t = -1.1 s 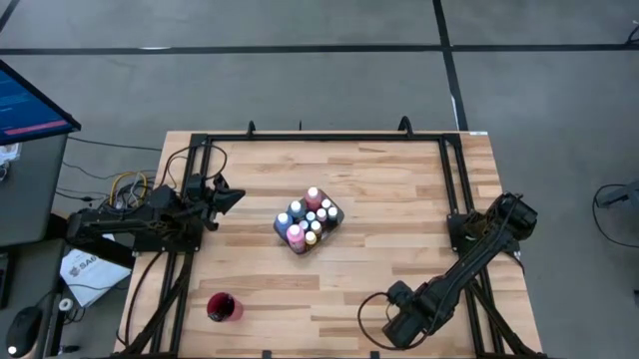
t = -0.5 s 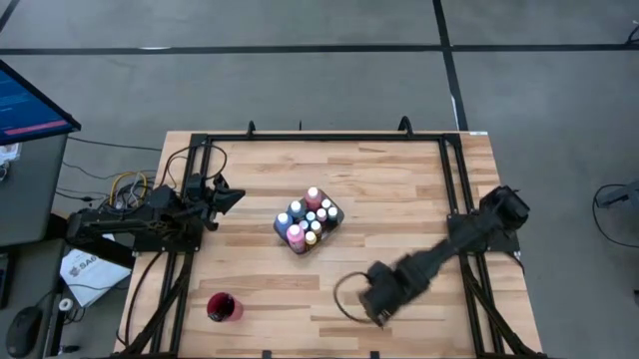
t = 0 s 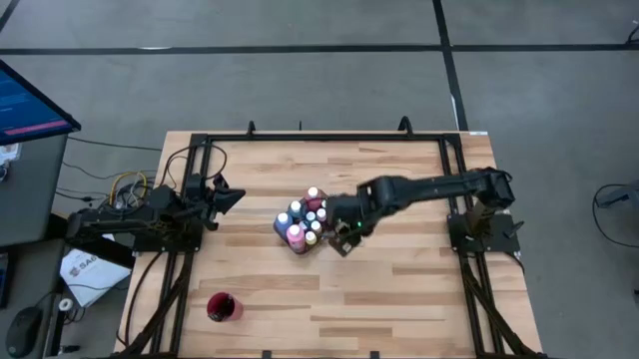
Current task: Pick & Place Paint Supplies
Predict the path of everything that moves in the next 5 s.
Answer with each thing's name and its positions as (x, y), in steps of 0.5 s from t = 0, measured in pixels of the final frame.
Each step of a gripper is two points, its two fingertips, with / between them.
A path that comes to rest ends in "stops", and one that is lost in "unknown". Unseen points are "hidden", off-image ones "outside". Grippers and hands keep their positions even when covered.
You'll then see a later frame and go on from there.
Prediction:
small orange paint bottle with white cap: (345, 246) (333, 225) (329, 228) stops
robot's right gripper: (348, 242)/(354, 237) (338, 220)/(343, 215) (332, 223)/(338, 219) (331, 226)/(337, 221) (326, 229)/(335, 222) (325, 221)/(333, 211) (421, 195)/(417, 184) (441, 186)/(439, 180) (421, 209)/(420, 204) (406, 227)/(404, 223) (405, 227)/(404, 223)

